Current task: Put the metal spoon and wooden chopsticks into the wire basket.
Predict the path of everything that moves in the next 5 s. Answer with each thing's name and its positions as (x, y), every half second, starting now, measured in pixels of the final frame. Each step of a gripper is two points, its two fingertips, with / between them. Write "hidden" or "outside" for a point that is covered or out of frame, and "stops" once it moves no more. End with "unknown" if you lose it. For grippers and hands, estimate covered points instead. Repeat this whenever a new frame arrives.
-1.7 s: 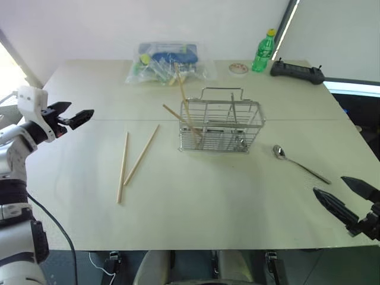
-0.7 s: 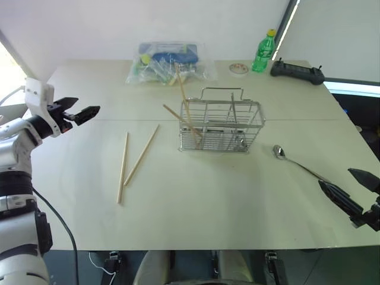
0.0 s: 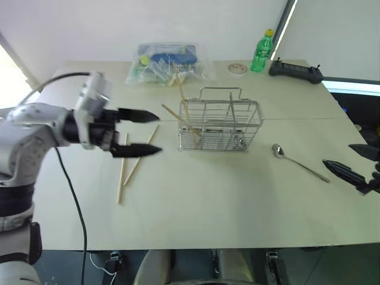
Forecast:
metal spoon: (299, 163) (299, 163) (299, 163) (299, 163) (296, 162) (293, 172) (274, 153) (251, 126) (227, 100) (231, 117) (234, 117)
left gripper: (160, 119)/(163, 149) (174, 123)/(175, 154) (188, 128)/(188, 159) (186, 143)/(183, 175) (186, 140)/(185, 173) (188, 133)/(188, 165) (189, 120)/(190, 152) (188, 106)/(192, 137) (188, 92)/(195, 122) (181, 89)/(188, 118) (155, 98)/(162, 115)
right gripper: (349, 145)/(322, 160) (325, 143)/(303, 158) (301, 141)/(283, 155) (293, 148)/(276, 162) (285, 154)/(280, 159) (280, 163)/(278, 165) (267, 139)/(263, 141) (250, 106)/(246, 108) (234, 73)/(228, 75) (266, 71)/(245, 80) (279, 86)/(261, 110)

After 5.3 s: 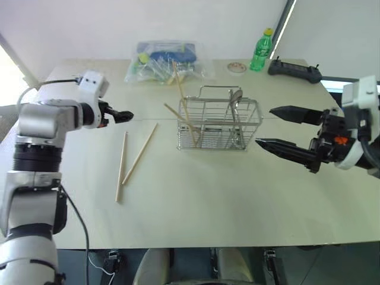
wooden chopstick: (123, 168) (123, 168) (123, 168) (118, 167) (126, 40) (196, 52) (209, 93) (208, 102) stops
left gripper: (128, 114)/(134, 115) (126, 128)/(130, 134) (126, 134)/(135, 141) (126, 141)/(132, 142) (114, 0)/(118, 0) (199, 14)/(201, 16) (212, 28)/(232, 34) (149, 6)/(173, 7) (145, 94)/(155, 96) (154, 133)/(161, 137) (150, 131)/(155, 132)
right gripper: (269, 111)/(255, 140) (269, 112)/(254, 140) (271, 109)/(254, 135) (271, 113)/(254, 138) (274, 127)/(258, 151) (277, 123)/(258, 143) (285, 115)/(263, 133) (284, 114)/(263, 131) (278, 120)/(258, 137) stops

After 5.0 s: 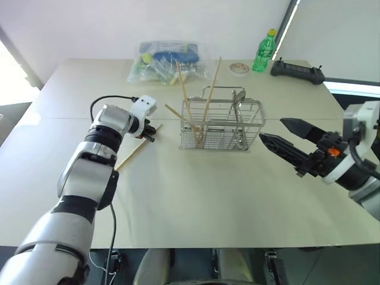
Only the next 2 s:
wooden chopstick: (136, 150) (131, 48) (192, 50) (193, 78) (197, 100)
left gripper: (150, 131)/(155, 132) (119, 5)/(122, 8) (191, 0)/(194, 0) (172, 9)/(180, 24) (145, 77)/(150, 105)
right gripper: (280, 119)/(259, 134) (280, 127)/(261, 144) (283, 127)/(264, 142) (293, 122)/(273, 138) (305, 122)/(285, 137)

